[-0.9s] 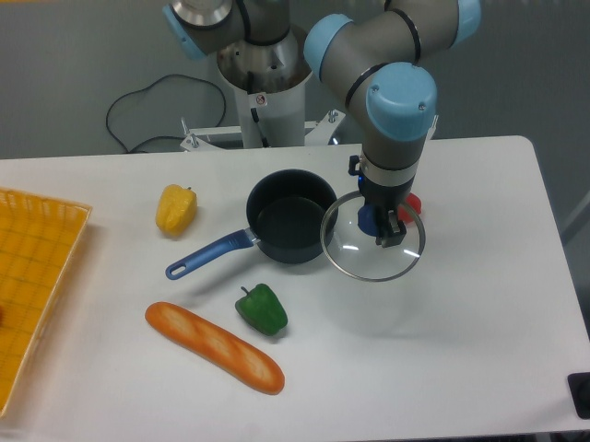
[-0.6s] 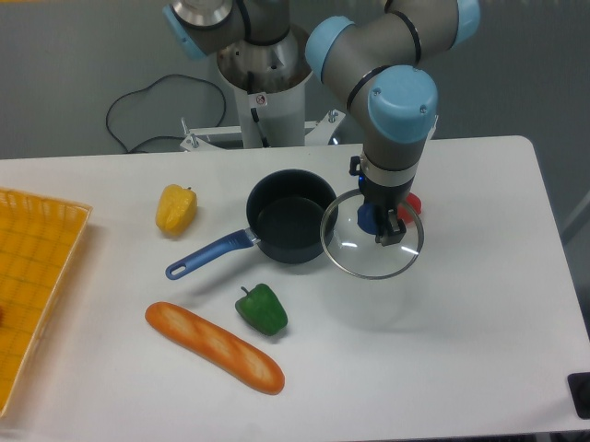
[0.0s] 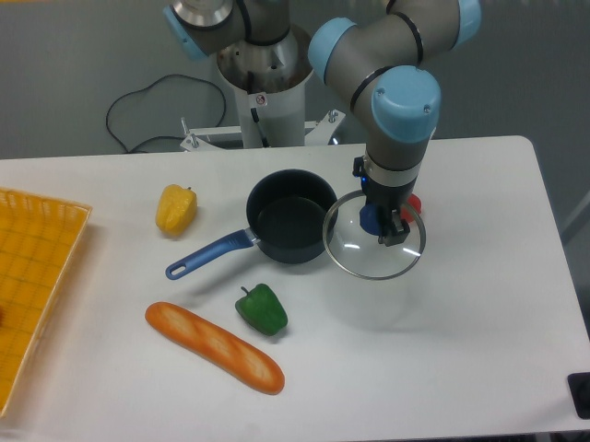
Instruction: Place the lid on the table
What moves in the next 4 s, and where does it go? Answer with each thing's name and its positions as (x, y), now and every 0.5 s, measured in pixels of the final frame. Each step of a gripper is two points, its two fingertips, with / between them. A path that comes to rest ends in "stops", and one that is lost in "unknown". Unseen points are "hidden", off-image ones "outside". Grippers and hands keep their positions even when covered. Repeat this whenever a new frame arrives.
glass lid with blue knob: (374, 235) (385, 245) (384, 256) (383, 264) (382, 271) (381, 278) (379, 279) stops
gripper: (382, 238)/(372, 210) (395, 249)/(383, 221) (395, 261)/(383, 233) (393, 271)/(381, 244) (394, 281)/(382, 254) (392, 283)/(380, 256) (389, 286)/(377, 259) stops

